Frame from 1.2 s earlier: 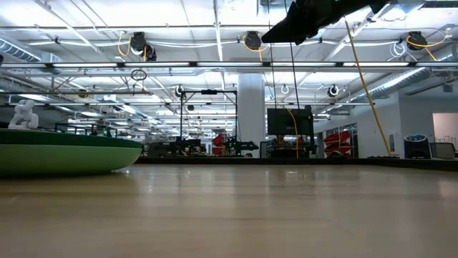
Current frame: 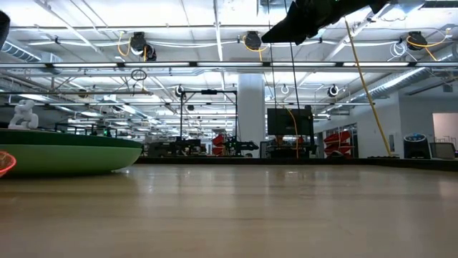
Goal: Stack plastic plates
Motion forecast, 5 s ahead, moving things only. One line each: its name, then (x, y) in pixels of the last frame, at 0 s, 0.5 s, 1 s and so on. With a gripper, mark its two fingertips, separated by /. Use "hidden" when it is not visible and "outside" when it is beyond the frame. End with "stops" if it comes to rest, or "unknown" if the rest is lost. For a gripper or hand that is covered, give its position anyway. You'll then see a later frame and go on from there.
translucent orange plastic plate: (1, 163) (33, 118) (55, 101) (62, 107) (66, 113) hidden hidden hidden hidden hidden hidden
robot's left gripper: outside outside (40, 80)/(40, 80) (55, 86)/(55, 86) (56, 90)/(57, 90) (60, 90)/(62, 90) (111, 61)/(110, 59) (111, 35)/(108, 33) (101, 28)/(99, 25) (106, 61)/(104, 58) (100, 68)/(96, 66)
robot's right gripper: (261, 40)/(261, 40) (261, 40)/(261, 40) (261, 40)/(261, 40) (261, 40)/(261, 40) (263, 43)/(263, 43) (263, 44)/(263, 44) (267, 50)/(266, 50) (307, 79)/(306, 79) (342, 85)/(341, 85) (350, 87)/(350, 88) (351, 91)/(350, 91)

